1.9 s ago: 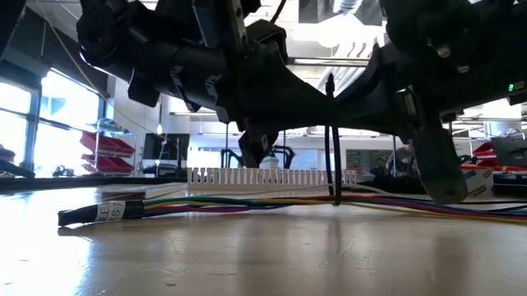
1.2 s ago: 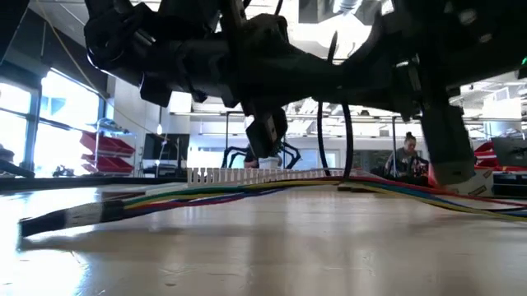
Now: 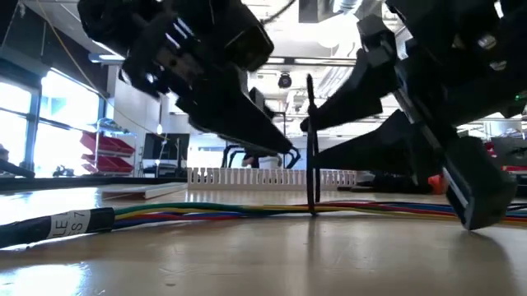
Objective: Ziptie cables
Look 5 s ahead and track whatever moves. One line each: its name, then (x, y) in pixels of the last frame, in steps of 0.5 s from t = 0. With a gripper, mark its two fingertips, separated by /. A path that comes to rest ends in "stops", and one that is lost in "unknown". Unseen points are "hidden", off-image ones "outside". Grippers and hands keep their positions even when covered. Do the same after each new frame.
multicolored cable bundle: (259, 211) (259, 211) (259, 211) (258, 212) (257, 213) (276, 206) (309, 195) (310, 203) (308, 201) (303, 202) (299, 203)
black zip tie: (313, 148) (307, 145) (305, 147) (316, 143) (306, 140) (289, 138) (282, 133) (315, 163) (314, 157) (306, 158) (298, 159)
robot's left gripper: (291, 148)/(291, 148) (305, 157)/(299, 160) (316, 128)/(301, 133) (314, 121)/(310, 122) (307, 146)/(307, 146) (281, 118)/(281, 118) (277, 124)/(277, 124) (317, 135)/(317, 135) (311, 121)/(311, 121) (284, 120)/(283, 129) (329, 106)/(330, 120)
robot's right gripper: (309, 161)/(301, 130) (308, 124)/(302, 89) (330, 106)/(328, 73) (366, 33)/(370, 19) outside (349, 54)/(349, 73) (324, 103)/(328, 110) (344, 127)/(349, 137) (345, 139)/(348, 142) (344, 140)/(344, 140) (318, 126)/(318, 126)

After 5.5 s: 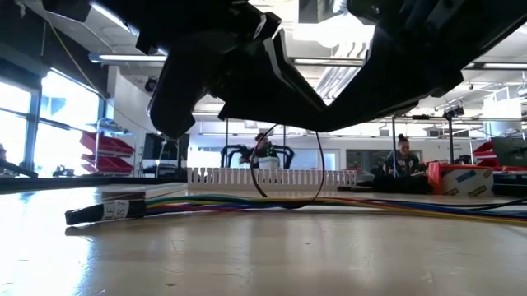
multicolored cable bundle: (294, 204) (297, 203) (300, 202) (300, 202) (300, 202) (291, 200) (287, 197) (286, 193) (284, 190) (281, 191) (277, 194)
black zip tie: (290, 160) (284, 161) (279, 163) (277, 164) (277, 164) (299, 158) (322, 158) (344, 160) (366, 162) (369, 164) (368, 167)
robot's left gripper: (330, 113)/(330, 120) (312, 124)/(311, 124) (310, 131)/(310, 132) (311, 131)/(311, 131) (311, 131)/(311, 131) (304, 137)/(304, 138) (301, 148)/(301, 149) (287, 168)/(287, 169) (292, 165)/(292, 166) stops
robot's right gripper: (321, 128)/(321, 128) (343, 131)/(343, 131) (348, 66)/(343, 66) (318, 135)/(314, 121) (312, 130)/(312, 128) (385, 157)/(385, 156) outside outside (512, 65)/(498, 64) (321, 166)/(320, 156) (319, 173)/(318, 172)

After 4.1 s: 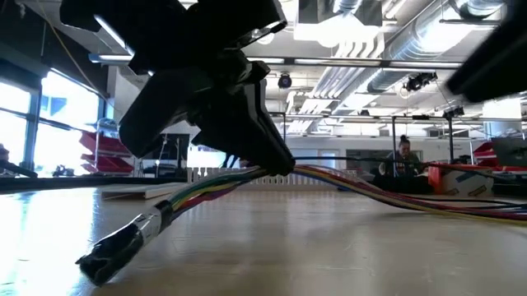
multicolored cable bundle: (284, 189) (280, 192) (276, 195) (272, 197) (273, 198) (277, 197) (272, 199) (276, 198) (277, 197) (277, 197) (251, 211)
black zip tie: (371, 162) (369, 165) (368, 168) (366, 171) (375, 177) (379, 176) (379, 177) (379, 176) (379, 177) (379, 178) (358, 176)
robot's left gripper: (292, 166)/(292, 167) (293, 166)/(293, 166) (293, 166)/(293, 166) (274, 183)/(274, 183) (277, 183)/(277, 184) (283, 179)/(282, 180) (282, 180)/(282, 181) (283, 178)/(283, 179) (282, 179)/(282, 179) (274, 186)/(273, 186) (259, 182)/(254, 189)
robot's right gripper: (449, 103)/(437, 97) (316, 172)/(315, 163) (321, 171)/(321, 170) (390, 185)/(390, 185) (322, 180)/(319, 167) (287, 183)/(287, 174) (291, 185)/(291, 183) (288, 192)/(288, 182) (286, 183)/(286, 183) (319, 198)/(319, 198) (313, 212)/(313, 206)

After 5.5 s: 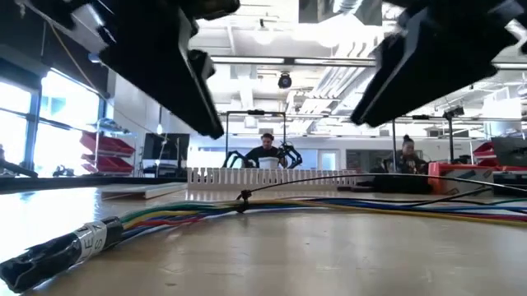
black zip tie: (362, 178) (354, 183) (353, 197) (371, 203) (371, 196) (371, 191) (375, 194) stops
robot's left gripper: (221, 139)/(214, 134) (211, 220)/(210, 227) (191, 210)/(182, 221) (205, 166)/(199, 171) (201, 166)/(194, 171) (105, 133)/(75, 132) outside outside outside (142, 133)/(141, 134) (192, 199)/(177, 208)
robot's right gripper: (366, 126)/(354, 124) (424, 214)/(411, 203) (431, 195)/(422, 180) (435, 172)/(417, 166) (428, 198)/(428, 198) (425, 145)/(424, 145) (432, 135)/(426, 131) (465, 126)/(448, 121) (410, 38)/(387, 50) (330, 88)/(310, 92) (338, 97)/(318, 101)

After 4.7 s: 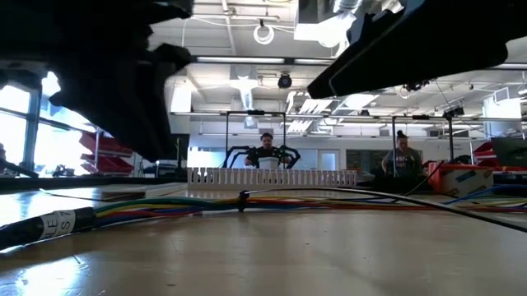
black zip tie: (375, 194) (375, 194) (375, 194) (375, 194) (375, 194) (375, 194) (375, 194) (375, 194) (375, 201) (375, 209) (375, 214)
black zip tie: (86, 183) (86, 183) (95, 183) (115, 178) (123, 161) (129, 153) (131, 155) (234, 138) (314, 145) (382, 159) (442, 178)
robot's left gripper: (173, 155)/(165, 159) (189, 213)/(174, 220) (186, 222)/(186, 222) (218, 151)/(218, 151) (236, 114)/(236, 114) (247, 98)/(247, 98) (247, 99)/(247, 99) (263, 104)/(258, 101) (273, 107)/(270, 108) (326, 157)/(328, 162) (343, 189)/(349, 199)
robot's right gripper: (331, 92)/(311, 95) (339, 99)/(319, 103) (335, 90)/(315, 96) (286, 114)/(278, 109) (257, 113)/(252, 94) (248, 106)/(244, 87) (245, 94)/(244, 93) (319, 78)/(319, 78) outside outside outside

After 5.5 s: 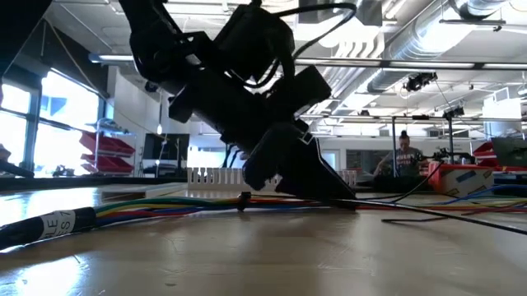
multicolored cable bundle: (259, 206) (262, 206) (287, 191) (288, 177) (274, 184) (267, 201) (265, 206) stops
black zip tie: (375, 205) (376, 205) (384, 186) (387, 167) (385, 172) (381, 190) (380, 195) stops
black zip tie: (469, 213) (454, 215) (470, 202) (462, 191) (430, 187) (409, 184) (393, 178) (390, 172) (384, 169) (367, 174) (364, 178)
robot's left gripper: (355, 199)/(359, 206) (348, 216)/(352, 220) (360, 195)/(360, 195) (375, 152)/(375, 152) (379, 153)/(381, 154) (413, 124)/(424, 128) (417, 135)/(426, 138) (420, 139)/(421, 139) (411, 137)/(411, 137) (383, 161)/(383, 161) (384, 160)/(384, 160)
robot's right gripper: outside outside outside outside (509, 109)/(509, 109) (450, 109)/(450, 109) (422, 110)/(422, 110) (421, 110)/(425, 111) (488, 26)/(498, 36) (460, 136)/(459, 130) (340, 166)/(345, 172)

